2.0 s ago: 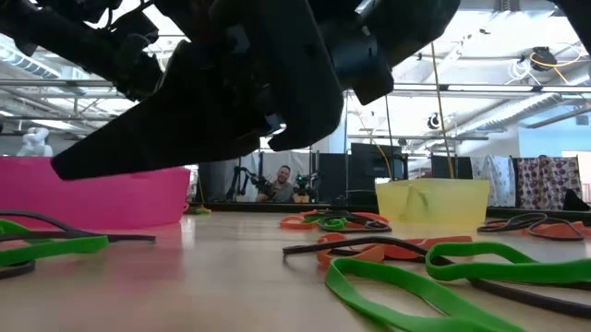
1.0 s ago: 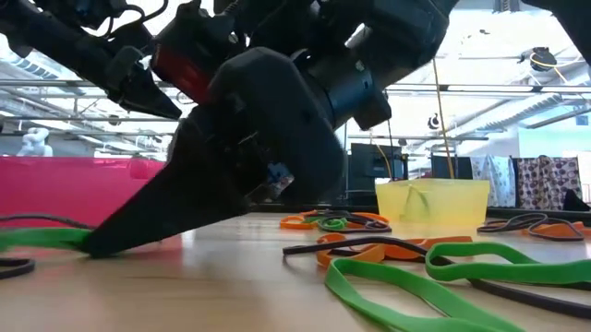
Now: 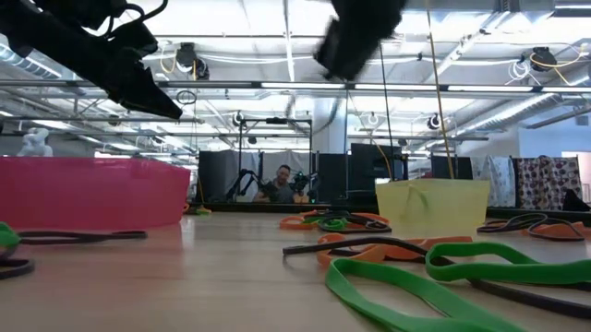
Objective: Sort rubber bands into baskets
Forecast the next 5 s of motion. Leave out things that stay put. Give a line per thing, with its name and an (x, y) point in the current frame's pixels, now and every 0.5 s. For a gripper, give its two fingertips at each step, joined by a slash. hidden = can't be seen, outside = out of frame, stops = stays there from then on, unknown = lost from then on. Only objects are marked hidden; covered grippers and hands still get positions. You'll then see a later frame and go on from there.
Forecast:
green rubber band: (344, 90) (399, 156) (432, 196) hidden hidden hidden hidden hidden hidden hidden hidden
robot's left gripper: (180, 116)/(181, 114) (183, 111)/(185, 108) (188, 102)/(190, 101) (187, 103)/(189, 102) (186, 104)/(189, 103) (184, 108)/(186, 108) (183, 110)/(185, 110) (183, 110)/(185, 110) (192, 117)/(194, 116) (199, 123)/(199, 122) (199, 123)/(199, 122)
robot's right gripper: (331, 79)/(331, 79) (411, 150)/(411, 150) (435, 177)/(436, 177) (413, 155)/(416, 155) (365, 165)/(365, 165) (372, 187)/(372, 187) (376, 188)/(376, 188) (361, 181)/(361, 181) (317, 151)/(317, 151) (323, 188)/(323, 188) (333, 218)/(333, 218)

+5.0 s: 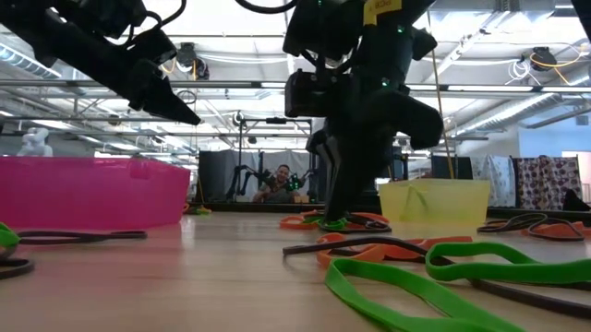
green rubber band: (333, 223) (333, 223) (335, 225) (353, 191) (374, 149) (390, 142) (396, 158) (422, 186) hidden hidden hidden
black rubber band: (356, 225) (356, 225) (356, 225) (366, 207) (378, 184) (401, 215) (406, 226) stops
robot's left gripper: (199, 123)/(199, 122) (199, 123)/(199, 122) (199, 123)/(199, 123) (198, 124)/(199, 123) (198, 124)/(199, 123) (197, 125)/(198, 123) (193, 131)/(194, 130) (185, 141)/(185, 141) (192, 130)/(192, 133) (203, 112)/(203, 116) (202, 77)/(208, 82)
robot's right gripper: (333, 218)/(333, 218) (334, 219)/(331, 218) (348, 234)/(341, 231) (344, 203)/(344, 203) (385, 124)/(385, 124) (407, 123)/(407, 123) (394, 139)/(394, 139) (438, 173)/(438, 173) (427, 183)/(426, 182) (445, 173)/(444, 172) (413, 136)/(413, 136)

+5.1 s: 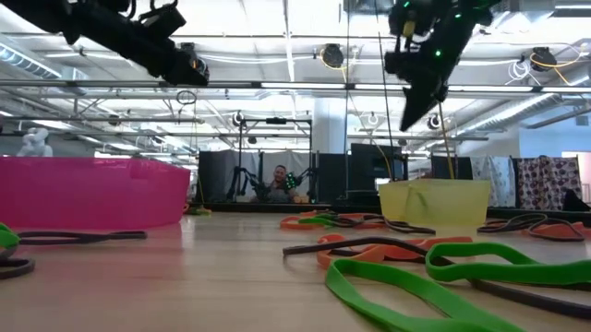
green rubber band: (510, 265) (510, 265) (510, 265) (510, 265) (510, 265) (510, 265) (474, 224) (384, 122) (400, 136) (392, 147) (404, 167)
robot's left gripper: (202, 79)/(208, 83) (211, 88)/(214, 87) (209, 91)/(212, 90) (209, 92)/(212, 91) (210, 91)/(213, 90) (211, 90)/(214, 89) (211, 89)/(214, 88) (211, 91)/(214, 89) (197, 110)/(199, 109) (182, 95)/(186, 93) (181, 101)/(185, 98)
robot's right gripper: (399, 132)/(400, 132) (338, 100)/(337, 101) (303, 145)/(300, 145) (370, 137)/(361, 143) (451, 179)/(443, 191) (515, 202)/(472, 224) (523, 249)/(481, 262) (396, 95)/(395, 97) (395, 124)/(395, 124) (393, 133)/(393, 133) (410, 151)/(410, 151)

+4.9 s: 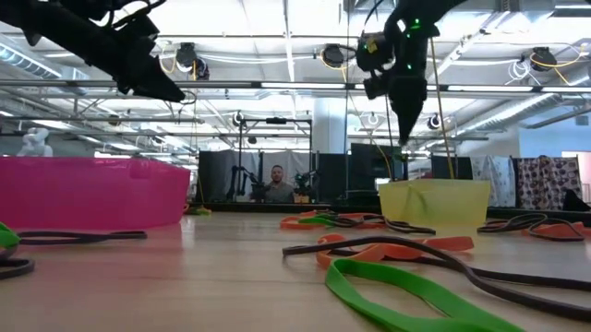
green rubber band: (400, 161) (423, 192) hidden hidden hidden hidden hidden hidden hidden hidden hidden
green rubber band: hidden hidden hidden hidden hidden hidden hidden (347, 198) (343, 198) (342, 207) (344, 212)
robot's left gripper: (180, 100)/(184, 98) (180, 117)/(183, 114) (179, 116)/(183, 113) (178, 115)/(184, 113) (178, 121)/(184, 119) (179, 122)/(185, 121) (179, 122)/(185, 121) (179, 123)/(184, 122) (176, 131)/(181, 131) stops
robot's right gripper: (403, 144)/(403, 144) (428, 171)/(427, 171) (385, 158)/(388, 159) (330, 168)/(333, 170) (338, 207)/(342, 208) (340, 221)/(344, 220) (342, 210)/(342, 210) (349, 189)/(349, 189) (341, 188)/(341, 188) (339, 191)/(341, 190) (352, 215)/(356, 210)

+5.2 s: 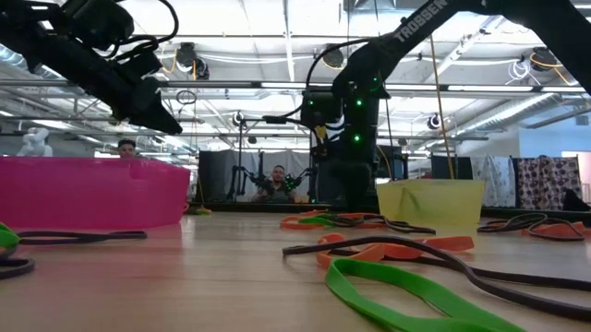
green rubber band: (344, 212) (344, 212) (344, 212) (344, 212) (344, 210) (351, 195) (379, 158) (394, 168) (405, 190) (410, 199) (410, 199)
robot's right gripper: (353, 215)/(356, 210) (347, 219)/(351, 216) (354, 211)/(358, 208) (352, 215)/(356, 213) (353, 220)/(353, 220) (349, 187)/(349, 187) (375, 146)/(375, 146) (414, 153)/(415, 153) (419, 163)/(421, 160) (338, 130)/(340, 134) (310, 171)/(309, 171)

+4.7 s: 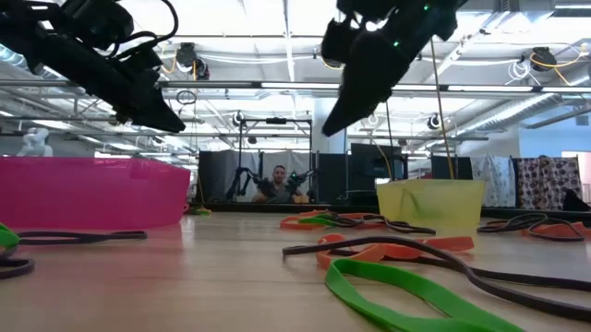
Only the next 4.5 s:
green rubber band: (318, 219) (318, 219) (318, 219) (318, 219) (318, 220) (319, 221) (329, 207) (373, 161) (412, 187) hidden
robot's right gripper: (324, 134)/(323, 137) (313, 193)/(312, 192) (322, 218)/(322, 217) (324, 217)/(324, 216) (324, 214)/(324, 213) (326, 222)/(325, 221) (318, 197)/(318, 197) (379, 144)/(379, 144) (423, 172)/(423, 172) (421, 166)/(422, 162)

